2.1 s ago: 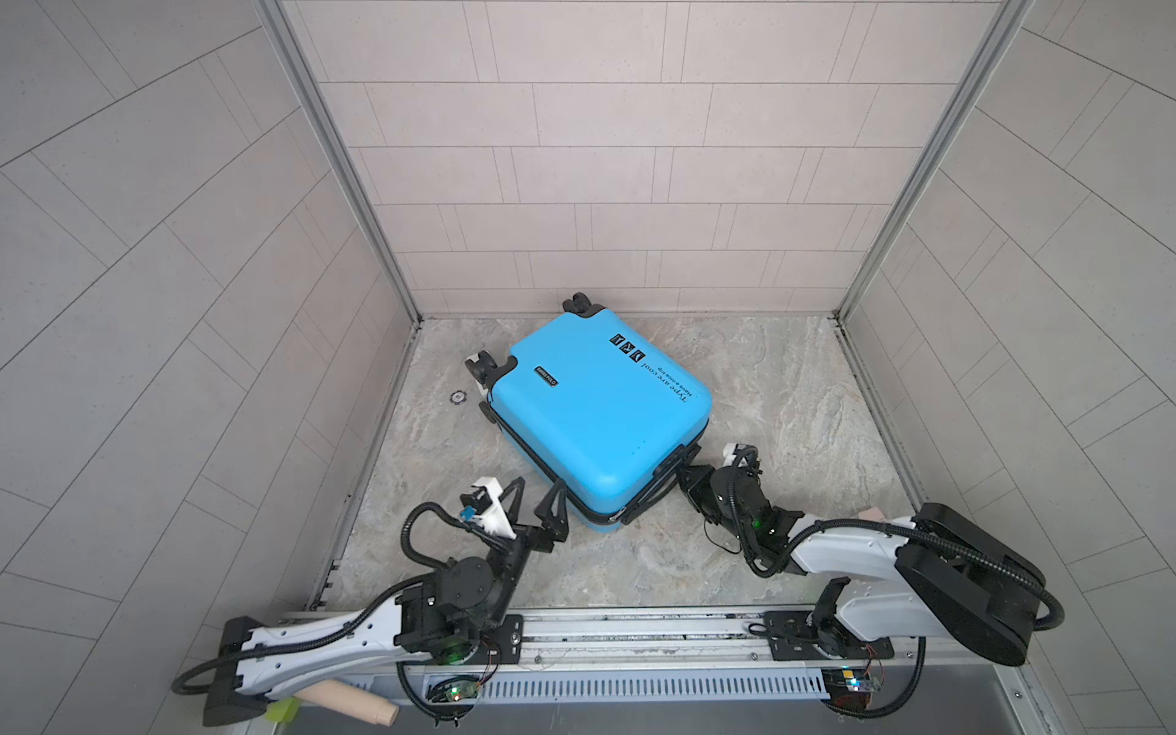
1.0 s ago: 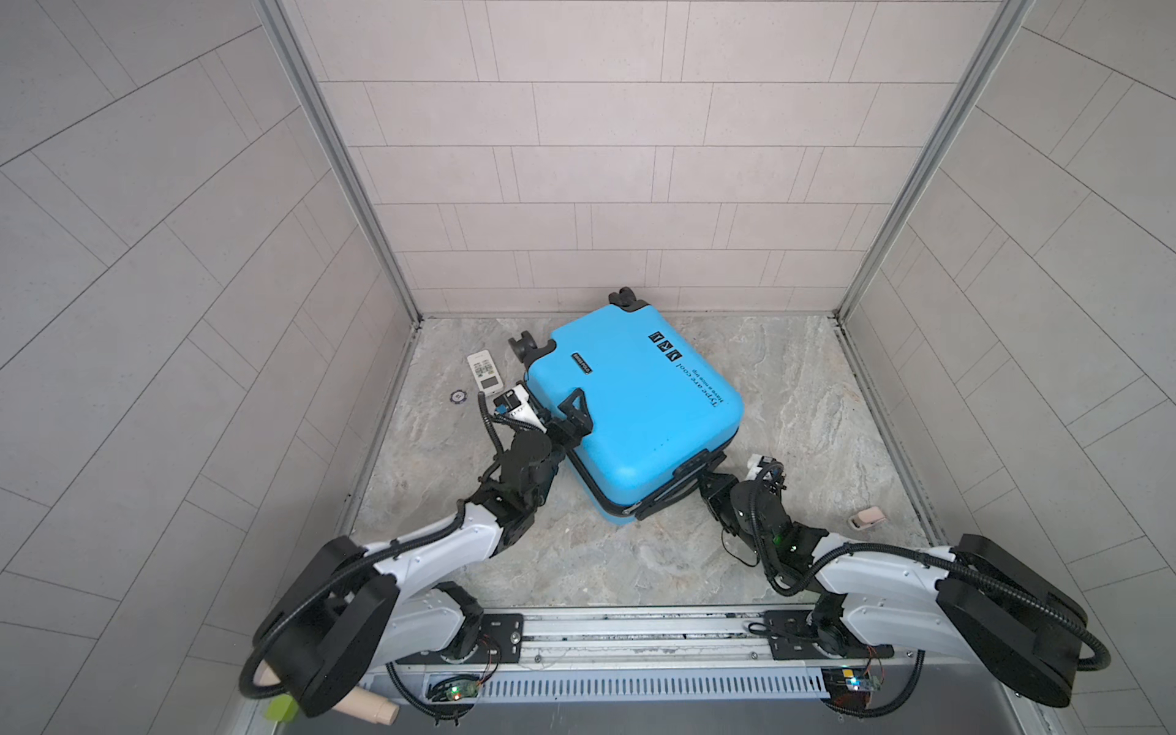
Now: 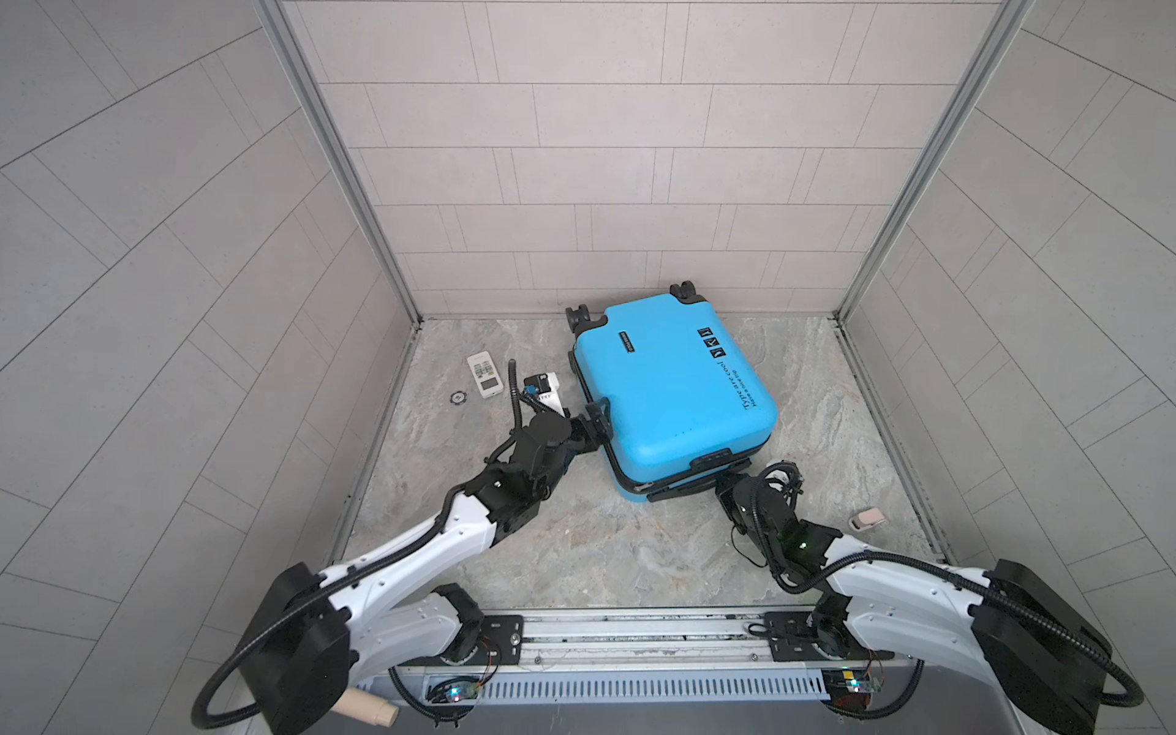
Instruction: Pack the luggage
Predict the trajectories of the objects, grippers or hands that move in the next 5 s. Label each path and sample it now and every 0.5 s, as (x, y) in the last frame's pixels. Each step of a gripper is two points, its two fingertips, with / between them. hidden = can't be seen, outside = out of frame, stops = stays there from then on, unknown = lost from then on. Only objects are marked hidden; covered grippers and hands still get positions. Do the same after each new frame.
left gripper: (594, 402)/(606, 399) (623, 459)/(636, 458) (626, 466)/(639, 467) (630, 474)/(643, 476) (632, 478)/(645, 481) (625, 478)/(638, 481) (625, 476)/(638, 480) (609, 452)/(624, 449) (566, 439)/(582, 436) (565, 453)/(582, 453) (561, 458)/(578, 458)
right gripper: (715, 480)/(722, 472) (713, 478)/(720, 470) (711, 477)/(719, 470) (710, 476)/(718, 469) (709, 476)/(717, 469) (709, 476)/(717, 469) (709, 476)/(717, 469) (696, 477)/(707, 469) (658, 490)/(681, 478) (629, 487)/(642, 480) (623, 490)/(634, 483)

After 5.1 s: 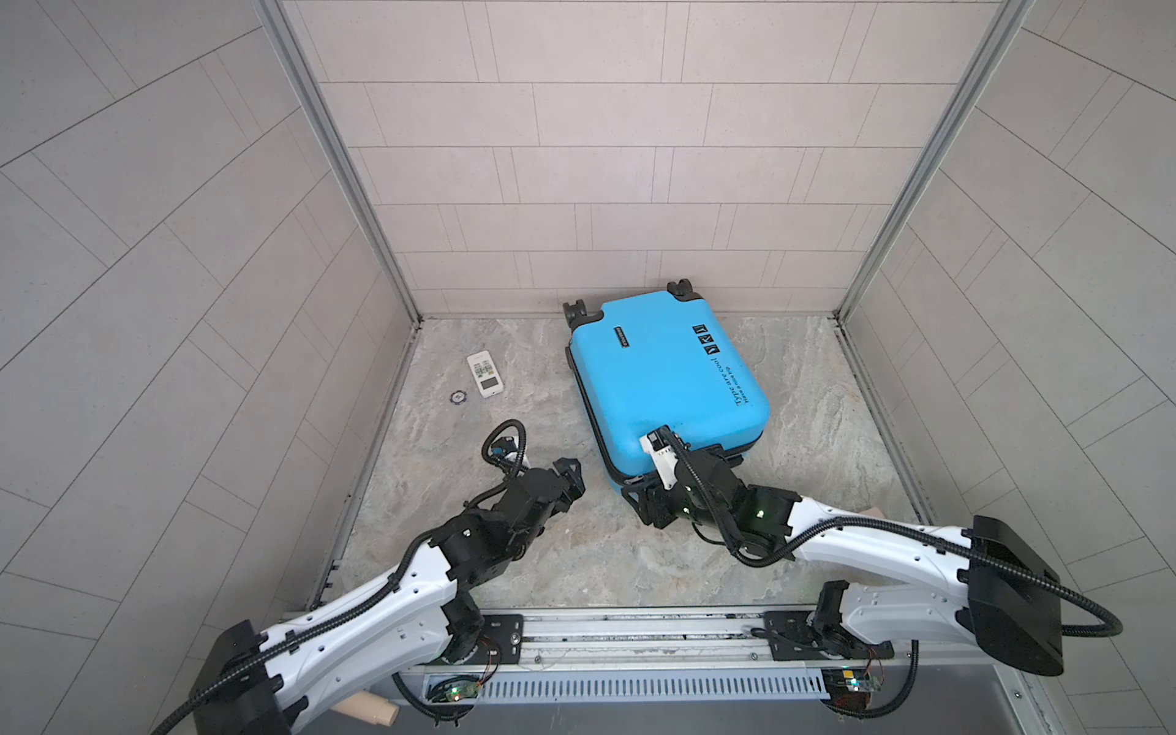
left gripper: (560, 459)/(577, 459) (559, 463)/(576, 465) (576, 473)/(593, 473) (599, 485)/(615, 484) (620, 490)/(630, 494) (623, 483)/(632, 485) stops
right gripper: (621, 491)/(632, 483) (595, 504)/(614, 485) (649, 476)/(661, 462) (722, 438)/(727, 431) (766, 432)/(772, 426) (764, 434)/(770, 429) (762, 440)/(768, 434) (759, 444)/(764, 439) (759, 441)/(764, 435) (760, 441)/(766, 435) (750, 451)/(757, 444)

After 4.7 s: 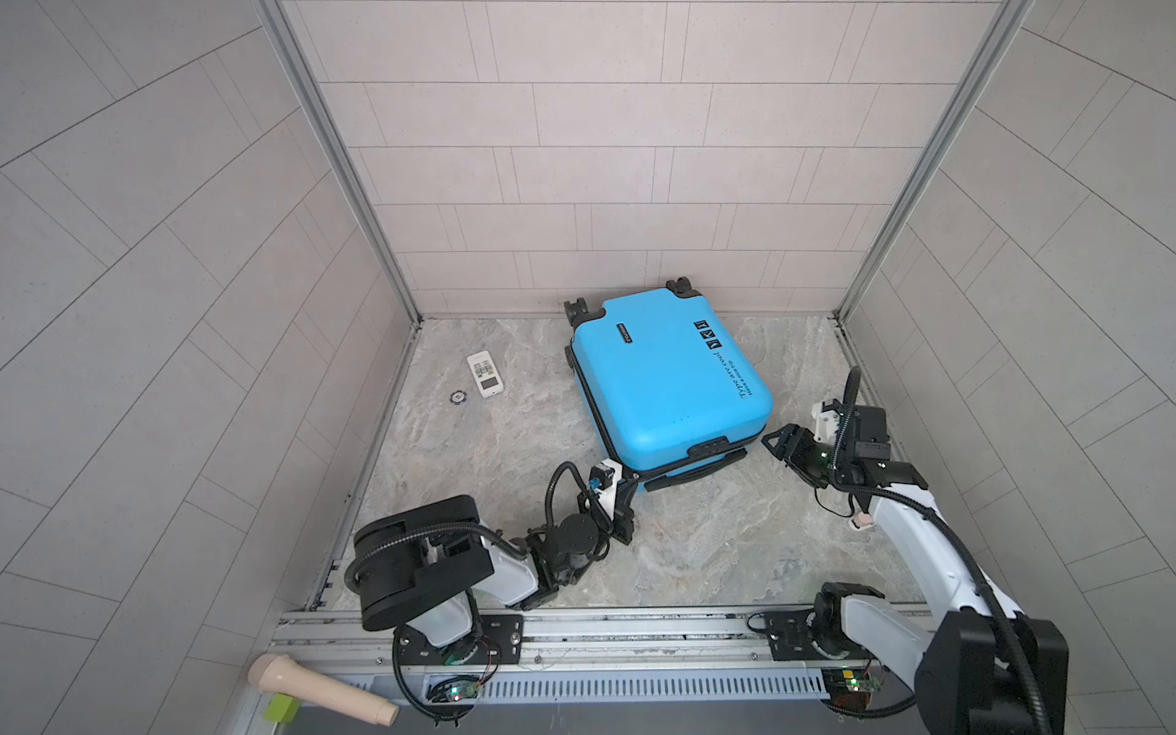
blue hard-shell suitcase: (667, 388) (667, 386) (666, 383) (664, 381) (662, 380) (661, 380) (659, 379) (657, 379) (642, 381) (621, 384) (622, 391)
left gripper: (627, 478)/(638, 480) (625, 475)/(636, 477) (623, 472)/(635, 473) (622, 469)/(633, 471) (621, 469)/(632, 470) (624, 468)/(635, 469) (629, 466)/(639, 468) (634, 465)/(643, 466) (628, 463)/(637, 465) (642, 459)/(651, 461) (658, 458)/(667, 461)
right gripper: (761, 441)/(766, 435) (743, 457)/(750, 450) (731, 459)/(737, 451) (724, 456)/(731, 449) (719, 457)/(726, 450) (716, 456)/(723, 449) (714, 454)/(722, 447) (712, 452)/(719, 444) (699, 454)/(707, 447) (685, 456)/(692, 449) (680, 468)/(687, 460)

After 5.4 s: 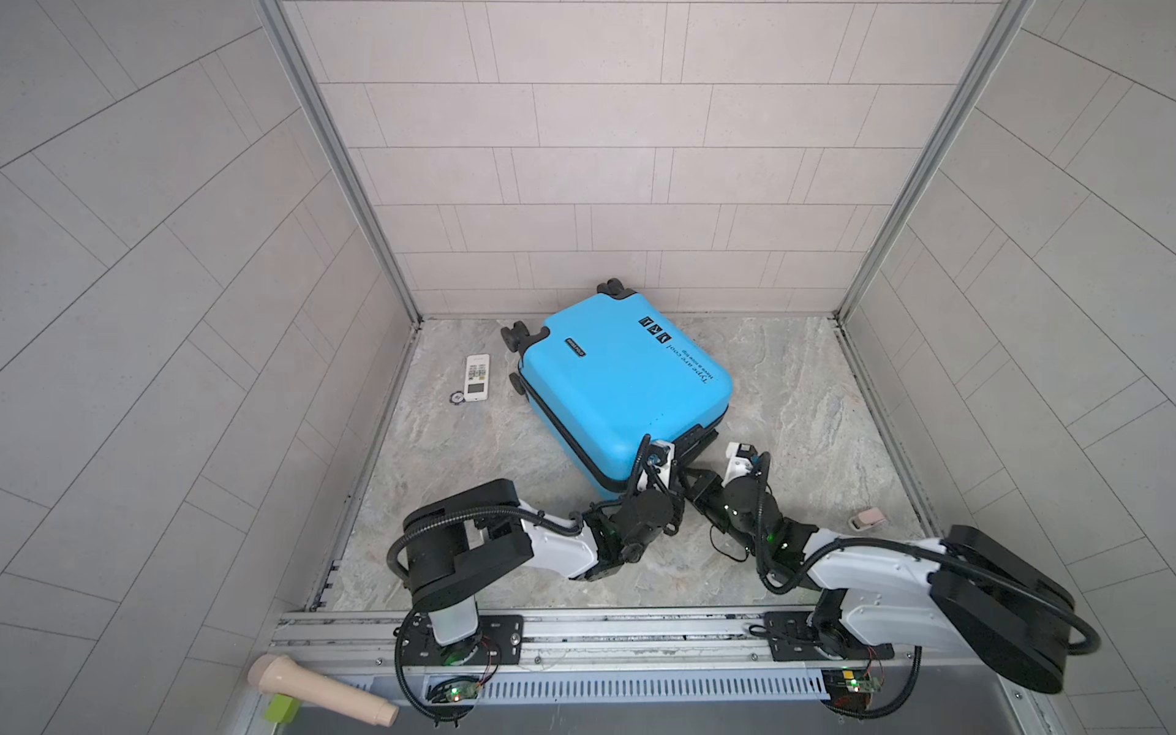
left gripper: (669, 458)/(678, 461) (663, 476)/(672, 481) (646, 485)/(658, 488) (624, 496)/(636, 495) (625, 511)/(635, 508) (610, 504)/(620, 500) (584, 491)/(594, 487) (561, 468)/(571, 464) (567, 449)/(579, 445) (583, 419)/(597, 414) (624, 372)/(641, 373)
right gripper: (676, 476)/(684, 469) (717, 459)/(724, 452) (718, 458)/(728, 451) (691, 494)/(707, 482) (676, 489)/(686, 477) (671, 480)/(681, 470) (667, 475)/(676, 466) (672, 474)/(682, 465) (676, 473)/(685, 464) (668, 473)/(678, 464) (642, 475)/(653, 466)

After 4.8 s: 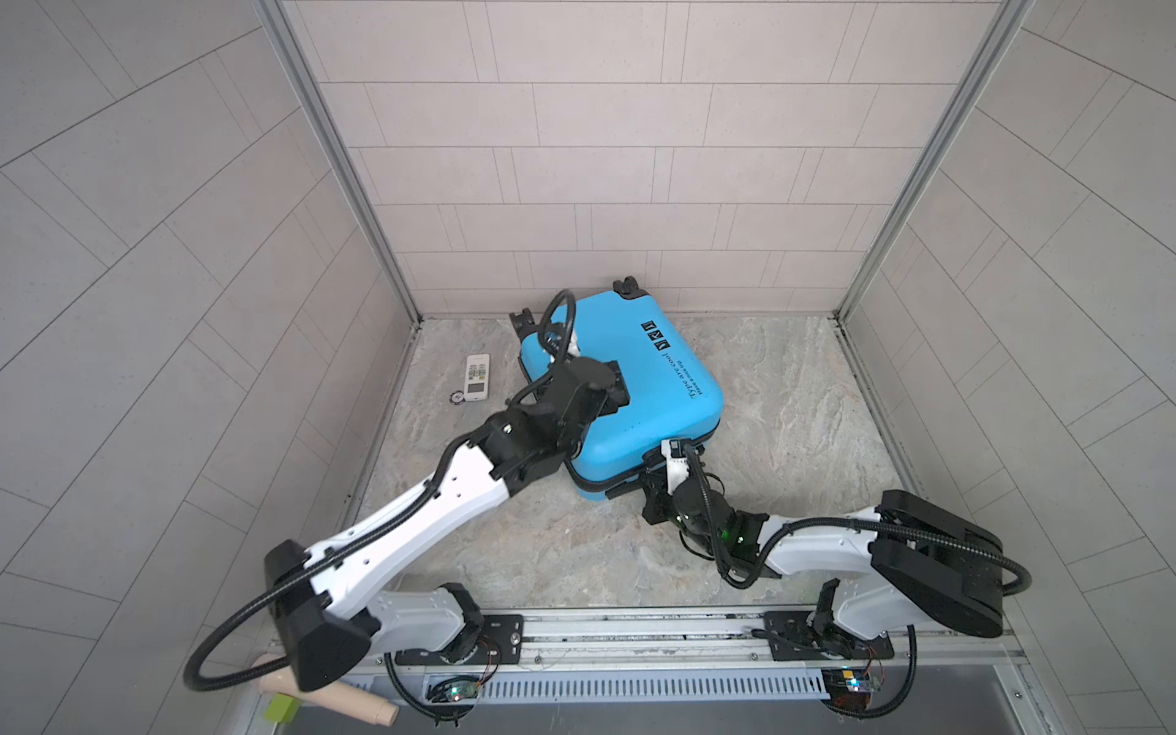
blue hard-shell suitcase: (617, 391) (617, 393) (617, 393) (627, 395) (628, 395) (629, 394) (630, 391) (633, 388) (648, 386) (663, 386) (663, 386)
left gripper: (605, 369)/(619, 367) (652, 377)/(673, 380) (645, 384)/(661, 391) (644, 381)/(661, 389) (609, 396)/(625, 404) (542, 422)/(556, 434) (541, 403)/(554, 418) (543, 383)/(555, 401) (556, 370)/(568, 389) (571, 376)/(585, 396) (578, 435)/(598, 458)
right gripper: (639, 474)/(650, 465) (645, 476)/(656, 467) (673, 472)/(682, 465) (704, 460)/(713, 456) (722, 446)/(731, 443) (725, 401)/(734, 401) (712, 369)/(721, 366) (700, 364)/(708, 360) (703, 393)/(712, 389) (713, 417)/(725, 413) (716, 443)/(740, 440)

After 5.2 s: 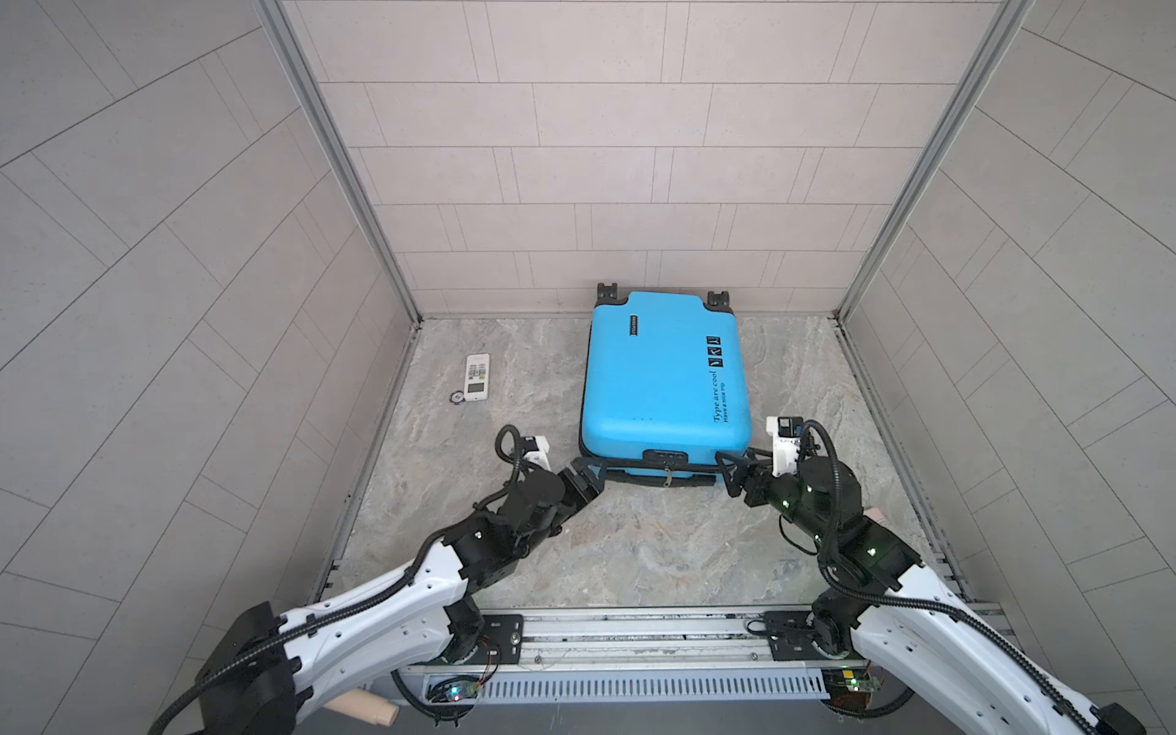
left gripper: (581, 459)/(603, 483) (623, 482)/(638, 483) (632, 479)/(643, 478) (636, 471)/(647, 469) (636, 469)/(647, 467) (636, 466)/(647, 465) (645, 465)/(656, 465) (644, 462)/(655, 462) (643, 461)/(654, 461) (647, 469)/(658, 468) (650, 474)/(661, 472)
right gripper: (717, 454)/(746, 450) (717, 476)/(738, 470) (709, 478)/(729, 473) (684, 483)/(702, 476) (669, 480)/(684, 473) (662, 474)/(676, 469) (672, 467)/(684, 464) (674, 463)/(685, 459) (665, 460)/(676, 456) (689, 464)/(701, 460) (707, 467)/(720, 463)

